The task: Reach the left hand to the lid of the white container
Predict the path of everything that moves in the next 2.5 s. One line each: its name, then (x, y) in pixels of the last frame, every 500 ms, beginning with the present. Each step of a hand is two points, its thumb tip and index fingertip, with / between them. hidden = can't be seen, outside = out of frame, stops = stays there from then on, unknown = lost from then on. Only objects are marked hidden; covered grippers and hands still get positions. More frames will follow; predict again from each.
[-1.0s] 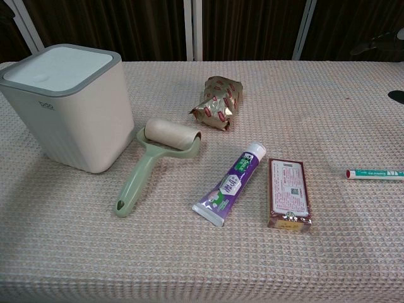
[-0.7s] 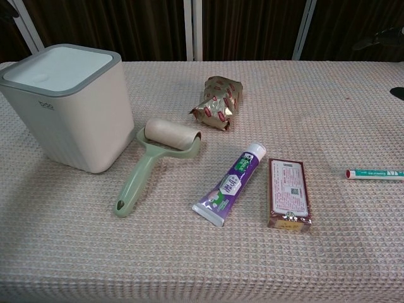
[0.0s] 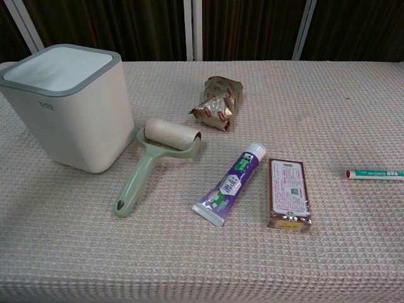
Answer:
white container lid: (58, 68) (58, 68) (58, 68) (57, 69) (78, 31) (78, 31)
left hand: outside (0, 102)/(30, 63) (11, 110)/(40, 79) (11, 105)/(35, 77) outside outside

